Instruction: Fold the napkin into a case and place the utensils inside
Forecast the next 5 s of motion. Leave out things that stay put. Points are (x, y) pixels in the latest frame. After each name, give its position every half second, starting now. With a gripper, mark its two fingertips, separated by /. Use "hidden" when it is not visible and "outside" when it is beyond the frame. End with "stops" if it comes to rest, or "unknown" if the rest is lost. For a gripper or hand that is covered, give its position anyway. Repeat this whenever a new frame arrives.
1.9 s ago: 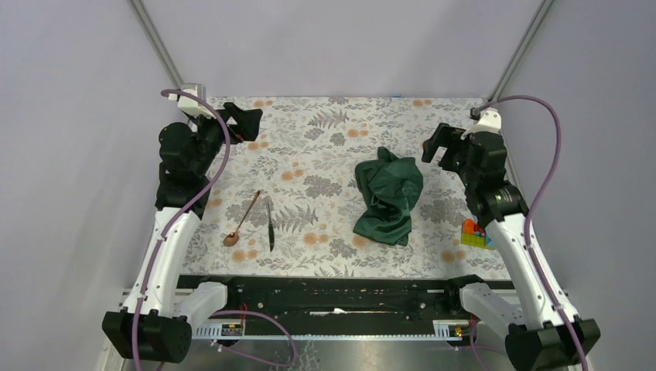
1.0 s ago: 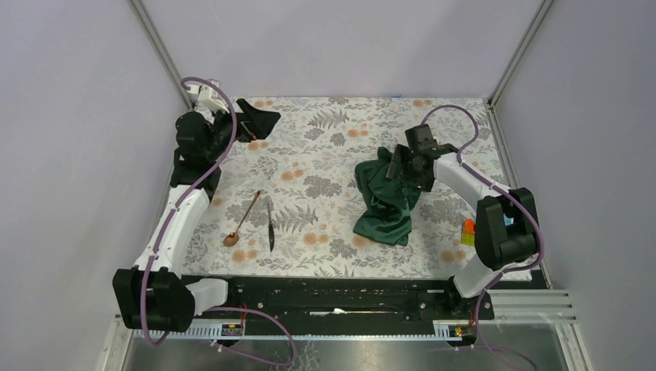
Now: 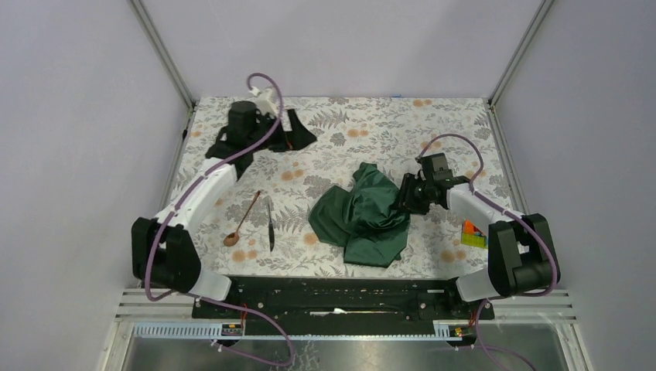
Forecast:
dark green napkin: (363, 217) (363, 217) (363, 217) (363, 217) (364, 214) (360, 196) (359, 171) (349, 184) (348, 185) (347, 185) (346, 170)
robot's left gripper: (296, 140)/(316, 138) (297, 153)/(323, 155) (265, 131)/(294, 128) (289, 200)/(313, 196) (321, 221)/(326, 221) (298, 176)/(298, 176) (280, 148)/(280, 148) (295, 210)/(295, 210) (291, 202)/(291, 202) stops
robot's right gripper: (392, 207)/(403, 211) (361, 199)/(382, 196) (341, 214)/(357, 213) (355, 208)/(355, 208) (375, 196)/(375, 196) (426, 141)/(426, 141) (442, 106)/(442, 106) (399, 137)/(417, 138) (389, 184)/(410, 189) (391, 232)/(400, 236) (381, 237)/(381, 237)

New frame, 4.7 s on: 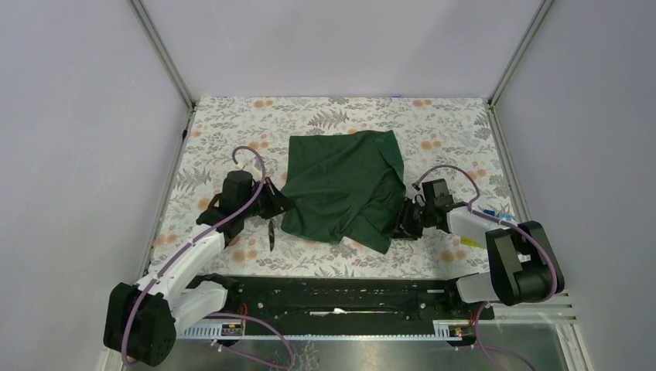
dark green napkin: (346, 185) (346, 156) (346, 126) (347, 121) (352, 192) (353, 194) (353, 194) (357, 189) (370, 178) stops
robot's left gripper: (294, 204)/(294, 204) (286, 190)/(286, 190) (277, 65)/(277, 65) (288, 148)/(288, 148) (288, 219)/(297, 213) (278, 210)/(296, 201) (289, 210)/(307, 204) (287, 239)/(310, 228) (297, 235)/(319, 225) (319, 218)/(338, 212) (310, 228)/(330, 222)
robot's right gripper: (383, 231)/(391, 236) (383, 202)/(383, 202) (405, 51)/(405, 51) (410, 150)/(410, 150) (427, 205)/(440, 214) (397, 184)/(415, 192) (384, 143)/(397, 150) (395, 130)/(408, 139) (401, 132)/(418, 140) (372, 171)/(389, 178) (409, 193)/(429, 204)

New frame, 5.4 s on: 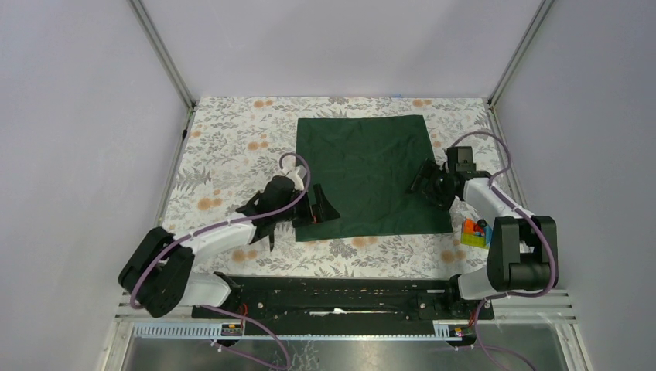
robot's left gripper: (318, 219)/(339, 215) (309, 230)/(331, 225) (315, 226)/(338, 222) (307, 236)/(329, 232) (320, 181)/(337, 170) (307, 164)/(322, 149) (306, 136)/(321, 123) (307, 131)/(319, 117) (298, 127)/(311, 113) (279, 115)/(298, 103) (282, 214)/(307, 209)
robot's right gripper: (407, 192)/(428, 204) (424, 210)/(447, 226) (407, 207)/(430, 220) (424, 212)/(446, 229) (395, 162)/(415, 175) (397, 140)/(413, 154) (403, 119)/(419, 132) (396, 110)/(409, 125) (409, 105)/(422, 120) (401, 103)/(425, 114) (414, 195)/(441, 204)

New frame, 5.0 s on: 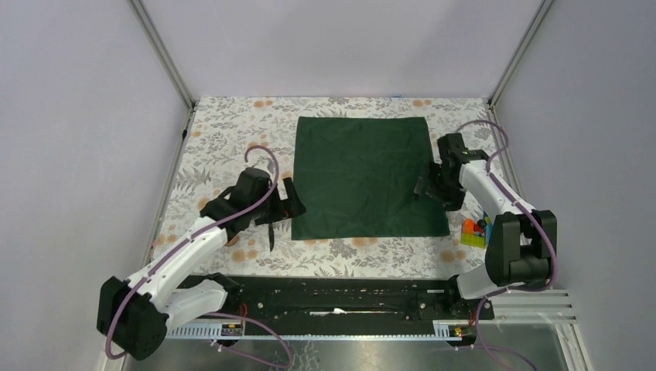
robot's left gripper: (279, 215)/(304, 209) (267, 213)/(288, 198) (270, 217)/(291, 202) (271, 216)/(292, 202) (273, 219)/(294, 204) (281, 242)/(300, 224) (286, 242)/(300, 225) (290, 241)/(300, 230) (288, 240)/(296, 231) (288, 242)/(296, 233) (294, 235)/(294, 235)
robot's right gripper: (418, 199)/(444, 209) (446, 219)/(456, 227) (443, 230)/(454, 238) (442, 230)/(453, 238) (448, 234)/(448, 234) (445, 229)/(445, 229) (441, 220)/(441, 220) stops

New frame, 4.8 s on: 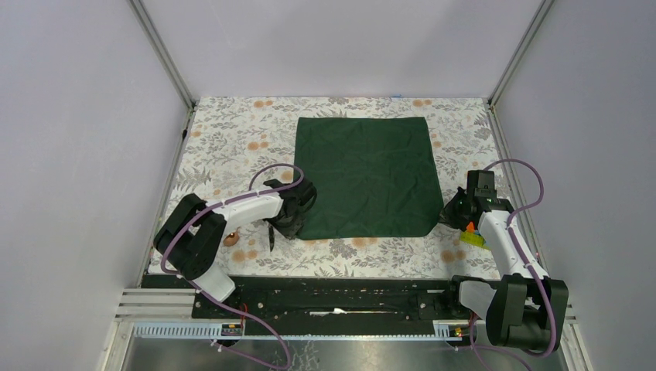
dark green napkin: (367, 179) (366, 167) (366, 171) (367, 175) (363, 180) (365, 175) (366, 187) (366, 192) (366, 195) stops
robot's left gripper: (293, 237)/(294, 235) (302, 191)/(302, 191) (269, 100)/(269, 100) (284, 87)/(284, 87) (288, 119)/(288, 119) (298, 126)/(298, 126) (294, 177)/(294, 177) (296, 214)/(296, 214) (294, 226)/(294, 226) stops
robot's right gripper: (439, 219)/(439, 219) (438, 184)/(438, 184) (490, 121)/(490, 121) (478, 95)/(478, 95) (436, 110)/(436, 110) (428, 114)/(428, 114) (439, 168)/(439, 168) (441, 204)/(441, 204) (446, 206)/(446, 206) (443, 215)/(443, 215) (444, 216)/(444, 216)

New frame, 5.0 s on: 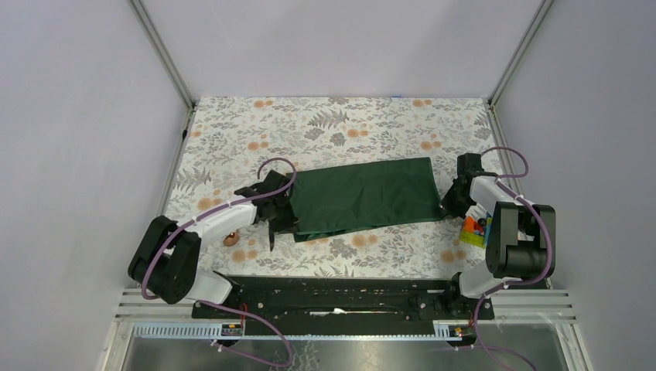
robot's left gripper: (297, 230)/(297, 230) (299, 236)/(299, 236) (297, 243)/(298, 242) (289, 230)/(306, 223) (302, 238)/(320, 230) (304, 189)/(321, 177) (297, 179)/(312, 165) (295, 170)/(312, 156) (299, 175)/(315, 161) (293, 173)/(312, 162) (306, 155)/(327, 149)
robot's right gripper: (444, 216)/(444, 216) (444, 216)/(444, 216) (444, 216)/(444, 216) (438, 202)/(455, 212) (418, 205)/(439, 216) (386, 147)/(405, 158) (395, 153)/(412, 166) (408, 150)/(429, 161) (391, 154)/(410, 165) (412, 159)/(434, 170) (411, 179)/(434, 184)

